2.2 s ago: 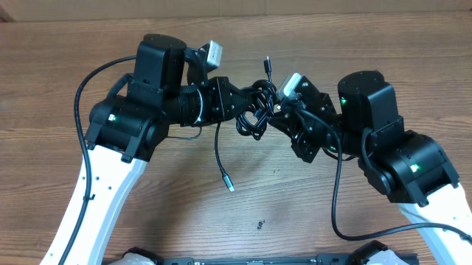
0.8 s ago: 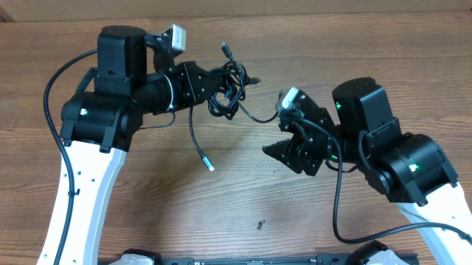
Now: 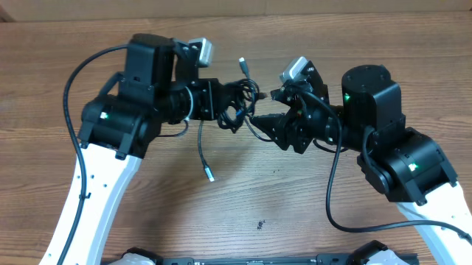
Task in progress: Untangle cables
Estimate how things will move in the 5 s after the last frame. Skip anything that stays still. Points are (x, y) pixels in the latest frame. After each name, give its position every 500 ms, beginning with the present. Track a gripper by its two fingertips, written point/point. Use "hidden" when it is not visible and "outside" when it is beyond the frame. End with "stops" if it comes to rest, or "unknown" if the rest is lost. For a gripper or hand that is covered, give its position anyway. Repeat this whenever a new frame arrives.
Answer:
tangled black cable bundle: (237, 106) (248, 105) (250, 99) (255, 96) (252, 98) (253, 101) (258, 103) (258, 103) (257, 104) (238, 88) (249, 102)
robot's left gripper: (231, 95)/(232, 95) (243, 92)/(244, 92) (245, 88)/(246, 88) (256, 84)/(257, 84) (251, 89)/(252, 89) (246, 93)/(247, 93) (252, 94)/(253, 94) (252, 94)/(253, 94) (249, 94)/(250, 94) (227, 80)/(228, 80) (242, 94)/(243, 94)
robot's right gripper: (253, 118)/(270, 95) (258, 109)/(267, 99) (261, 104)/(270, 97) (266, 99)/(275, 92) (266, 102)/(274, 96) (275, 98)/(285, 91) (273, 100)/(283, 93) (276, 98)/(276, 98) (276, 114)/(276, 114) (270, 131)/(270, 131) (264, 116)/(272, 108)

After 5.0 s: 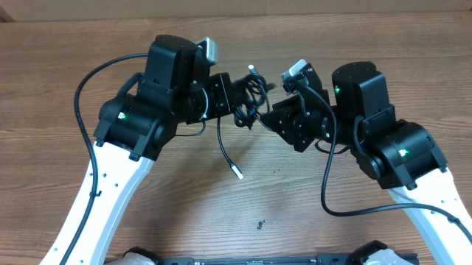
tangled black cable bundle: (249, 102) (254, 104) (242, 95) (237, 94) (241, 106) (248, 107) (250, 107) (251, 104) (249, 101) stops
robot's left gripper: (242, 94)/(243, 94) (248, 95)/(249, 95) (240, 92)/(241, 91) (226, 84)/(227, 84) (235, 96)/(235, 96) (243, 97)/(243, 97) (247, 96)/(247, 95) (244, 92)/(244, 92) (241, 88)/(241, 88) (225, 86)/(225, 86) (247, 91)/(247, 91)
robot's right gripper: (264, 116)/(272, 108) (268, 111)/(268, 111) (271, 129)/(271, 129) (261, 130)/(262, 129) (253, 120)/(262, 111) (261, 111)/(261, 111) (263, 125)/(263, 125) (257, 134)/(257, 134) (271, 122)/(276, 119) (281, 100)/(289, 96) (263, 104)/(270, 99)

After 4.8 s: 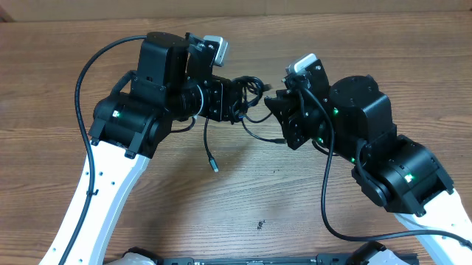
tangled black cable bundle: (244, 102) (251, 104) (257, 105) (258, 106) (254, 104) (250, 103) (252, 104) (253, 106) (242, 97) (235, 93) (237, 94)
robot's left gripper: (238, 90)/(238, 90) (250, 91)/(250, 92) (257, 96)/(257, 96) (255, 97)/(255, 98) (250, 95)/(250, 95) (246, 92)/(246, 92) (251, 94)/(251, 94) (250, 93)/(250, 94) (236, 79)/(236, 79) (226, 83)/(227, 83) (226, 82)/(227, 82)
robot's right gripper: (268, 100)/(275, 95) (268, 111)/(275, 106) (274, 113)/(278, 111) (276, 116)/(280, 113) (277, 114)/(282, 111) (263, 116)/(274, 109) (262, 113)/(272, 107) (265, 109)/(265, 109) (270, 122)/(270, 122) (258, 112)/(262, 110) (245, 117)/(248, 114)

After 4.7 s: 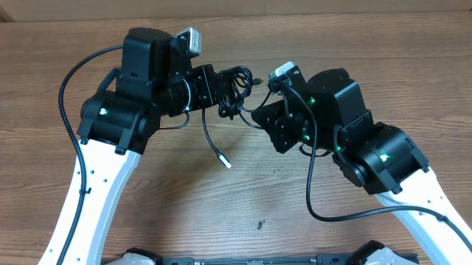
tangled black cable bundle: (235, 93) (238, 94) (241, 95) (246, 97) (249, 102) (250, 105) (237, 97) (247, 96) (249, 97) (251, 99) (252, 100)
robot's left gripper: (226, 83)/(227, 83) (227, 82)/(227, 82) (238, 85)/(239, 85) (248, 90)/(249, 90) (251, 96)/(251, 96) (252, 100)/(253, 100) (234, 90)/(234, 90) (244, 88)/(244, 88) (243, 87)/(243, 87) (248, 89)/(248, 89) (254, 97)/(255, 97)
robot's right gripper: (254, 115)/(258, 112) (243, 121)/(245, 118) (243, 118)/(246, 115) (244, 116)/(247, 114) (255, 113)/(256, 113) (257, 107)/(258, 107) (259, 111)/(259, 110) (264, 111)/(264, 110) (257, 115)/(257, 115) stops

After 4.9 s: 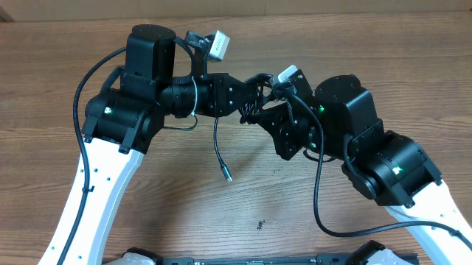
tangled black cable bundle: (252, 99) (251, 104) (250, 108) (252, 111) (258, 112) (263, 113) (262, 116) (259, 119) (256, 125) (252, 124) (254, 110)
robot's left gripper: (256, 94)/(256, 94) (252, 107)/(252, 107) (255, 112)/(255, 112) (239, 103)/(239, 103) (254, 113)/(254, 113) (254, 117)/(255, 117) (253, 121)/(253, 121) (253, 120)/(253, 121) (252, 131)/(252, 131) (251, 129)/(251, 130) (246, 105)/(251, 154)
robot's right gripper: (258, 115)/(259, 115) (259, 107)/(260, 106) (266, 99)/(267, 99) (280, 103)/(281, 103) (298, 109)/(299, 109) (300, 108)/(300, 108) (300, 110)/(301, 109) (281, 135)/(296, 122) (268, 133)/(285, 115) (270, 125)/(272, 123) (275, 118)/(276, 117)

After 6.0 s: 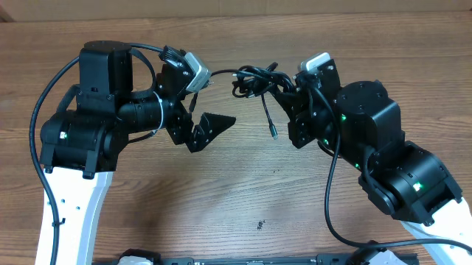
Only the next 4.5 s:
tangled black cable bundle: (257, 82) (250, 90) (243, 97) (240, 100) (240, 98) (240, 96) (239, 96) (240, 96) (242, 96) (244, 96)
robot's left gripper: (209, 85)/(234, 120) (216, 79)/(237, 118) (216, 78)/(237, 116) (216, 79)/(237, 118) (227, 98)/(227, 99) (224, 96)/(224, 97) (221, 96)/(222, 97) (222, 97)/(223, 97) (225, 97)/(225, 98) (230, 97)/(230, 98)
robot's right gripper: (281, 93)/(282, 93) (270, 98)/(271, 98) (263, 110)/(263, 110) (261, 113)/(261, 113) (262, 112)/(263, 111) (265, 113)/(281, 103) (277, 102)/(296, 93) (279, 100)/(296, 92) (269, 106)/(284, 96) (266, 105)/(282, 95)

